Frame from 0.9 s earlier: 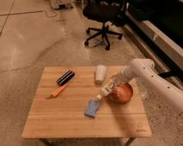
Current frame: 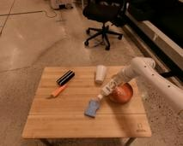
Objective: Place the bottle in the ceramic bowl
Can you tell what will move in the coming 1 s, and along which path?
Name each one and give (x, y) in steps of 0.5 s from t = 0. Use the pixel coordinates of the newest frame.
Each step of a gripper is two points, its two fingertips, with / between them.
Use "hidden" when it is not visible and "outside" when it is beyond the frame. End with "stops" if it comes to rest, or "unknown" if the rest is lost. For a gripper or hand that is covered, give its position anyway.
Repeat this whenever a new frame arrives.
clear plastic bottle with white cap: (110, 87) (116, 87) (118, 88)
robot gripper: (112, 79)/(117, 86) (117, 78)/(123, 85) (116, 72)/(128, 88)

